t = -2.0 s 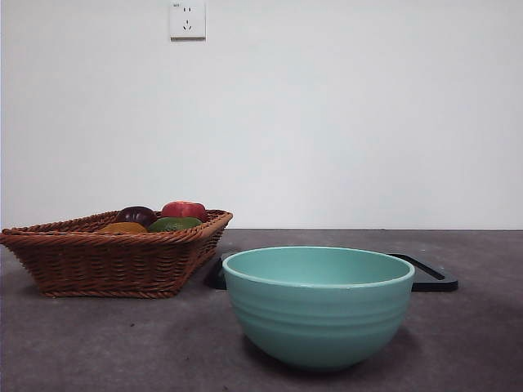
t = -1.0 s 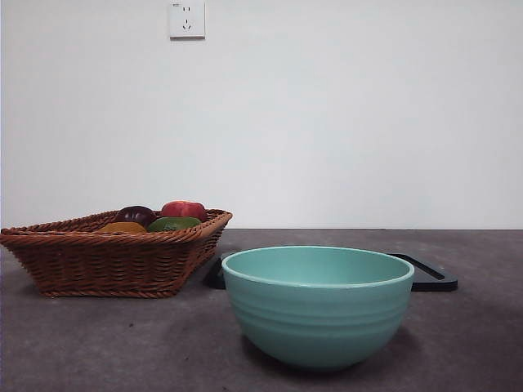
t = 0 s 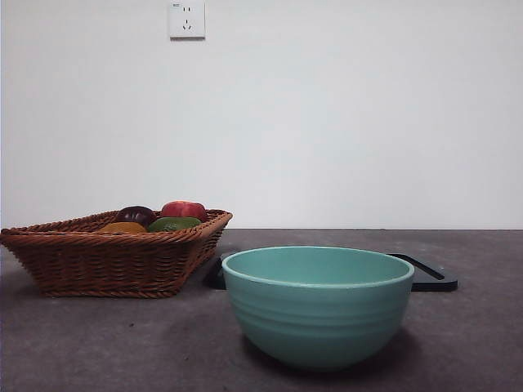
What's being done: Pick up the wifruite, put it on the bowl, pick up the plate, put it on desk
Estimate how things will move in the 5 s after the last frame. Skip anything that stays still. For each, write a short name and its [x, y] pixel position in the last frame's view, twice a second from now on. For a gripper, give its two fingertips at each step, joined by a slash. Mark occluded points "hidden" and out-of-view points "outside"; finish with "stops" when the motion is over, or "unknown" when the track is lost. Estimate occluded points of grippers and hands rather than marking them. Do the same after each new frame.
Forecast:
brown kiwi fruit: [121, 243] [121, 243] [121, 243] [121, 243] [121, 243] [121, 243] [121, 243] [121, 243] [120, 243] [122, 171] [190, 109]
left gripper: outside outside outside outside outside [47, 78]/[118, 37] [78, 185]/[148, 173] [91, 245]/[155, 240] [101, 243]/[141, 243] [98, 166]/[152, 170] [159, 105]/[226, 105]

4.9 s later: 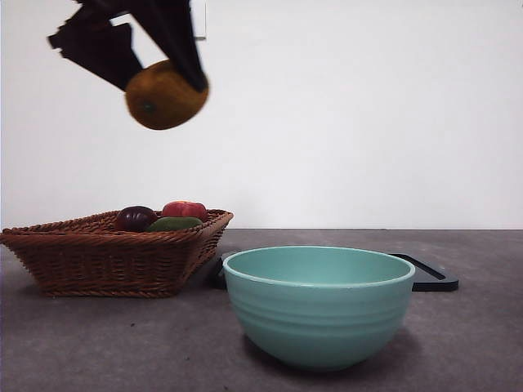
brown kiwi fruit: [167, 95] [278, 167] [315, 280] [329, 305] [331, 305] [332, 305] [332, 305] [332, 305] [332, 305] [330, 303] [331, 289]
teal ribbed bowl: [318, 305] [318, 305] [318, 305] [318, 305] [318, 305] [318, 305] [318, 305] [318, 305] [318, 305] [319, 302] [322, 288]
left gripper: [136, 91]/[202, 90] [247, 161]/[319, 164] [288, 270]/[357, 290] [296, 276]/[361, 289] [219, 118]/[274, 105] [128, 37]/[166, 0] [67, 47]/[88, 0] stops
right gripper: outside outside outside outside outside outside outside [391, 151]/[449, 192] [373, 221]/[417, 242] [363, 273]/[396, 279] [365, 263]/[383, 267]

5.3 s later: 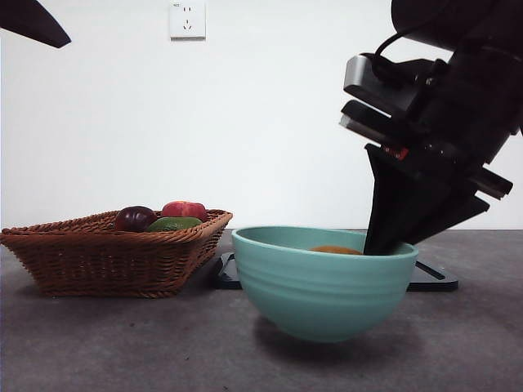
brown kiwi fruit: [332, 282] hidden [324, 238] hidden hidden hidden hidden hidden hidden hidden hidden
teal ribbed bowl: [324, 281] [312, 183] [320, 214] [317, 242] [317, 247] stops
left gripper: [65, 45]/[87, 0] [65, 45]/[87, 0] [65, 45]/[87, 0] [65, 45]/[87, 0] [65, 45]/[87, 0] [65, 45]/[87, 0] [65, 45]/[87, 0] [65, 45]/[87, 0] [96, 35]/[118, 0] [188, 49]/[218, 22] [279, 127]/[316, 106]
right gripper: [367, 258]/[376, 261] [357, 169]/[364, 172] [356, 203]/[362, 205] [350, 230]/[358, 232] [354, 195]/[367, 199] [380, 59]/[404, 74] [423, 41]/[448, 63] [435, 102]/[459, 124] [431, 104]/[454, 125] [450, 80]/[472, 106] [476, 50]/[495, 81]

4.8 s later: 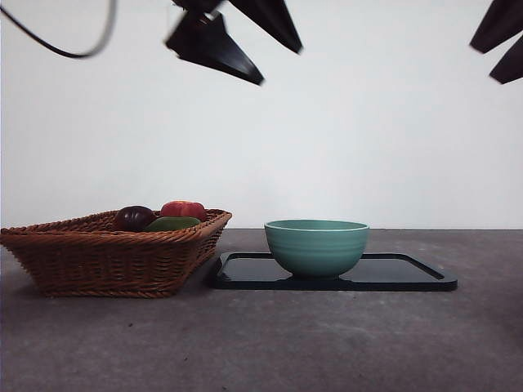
brown kiwi fruit: hidden hidden hidden hidden hidden hidden [316, 161] [269, 56] [193, 45] [143, 110] [127, 196]
left gripper: [261, 82]/[300, 51] [300, 182]/[335, 173] [310, 228]/[343, 225] [311, 243]/[343, 242] [311, 246]/[340, 245] [310, 233]/[339, 235] [300, 149]/[331, 150] [247, 46]/[285, 39] [167, 31]/[209, 28] [118, 96]/[162, 93] [104, 185]/[148, 182]
right gripper: [476, 50]/[495, 81] outside outside outside outside outside outside outside outside outside [500, 0]/[521, 16]

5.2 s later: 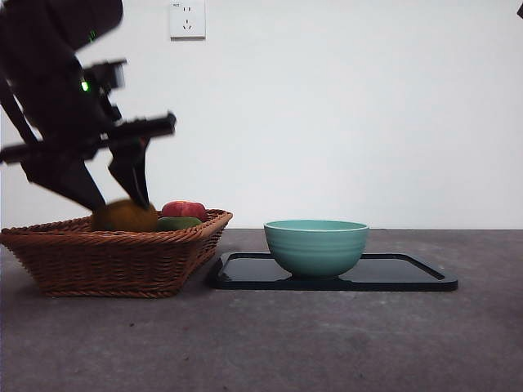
brown kiwi fruit: [124, 220] [123, 246] [126, 248] stops
left gripper: [102, 211]/[146, 208] [98, 238]/[146, 235] [96, 227]/[152, 221] [102, 176]/[158, 159] [109, 113]/[159, 70] [90, 87]/[127, 13] [83, 91]/[117, 17] stops
right gripper: [500, 0]/[521, 16] [500, 0]/[521, 16] [500, 0]/[521, 16] [500, 0]/[521, 17] [501, 0]/[521, 20] [501, 0]/[521, 20] [501, 0]/[521, 20] [492, 0]/[519, 29] [437, 33]/[479, 65] [364, 131]/[408, 146] [347, 220]/[378, 228]

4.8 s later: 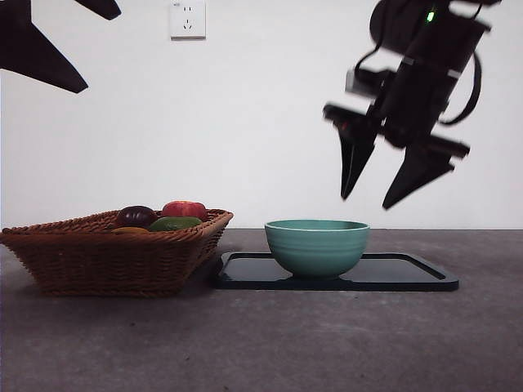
teal ribbed bowl: [316, 247] [317, 229] [324, 157] [328, 184] [318, 280] [316, 300] stops
left gripper: [83, 91]/[116, 17] [83, 91]/[116, 17] [82, 91]/[116, 17] [82, 91]/[115, 17] [82, 91]/[115, 17] [82, 91]/[114, 17] [82, 91]/[114, 17] [82, 90]/[114, 17] [84, 85]/[112, 24] [95, 61]/[101, 52] [97, 62]/[104, 53]
right gripper: [344, 199]/[385, 208] [352, 221]/[371, 227] [361, 150]/[367, 152] [369, 163]/[377, 166] [361, 257]/[371, 259] [344, 275]/[387, 273] [363, 106]/[409, 125] [433, 0]/[469, 51] [436, 2]/[467, 47] [446, 18]/[454, 27] [446, 18]/[454, 27]

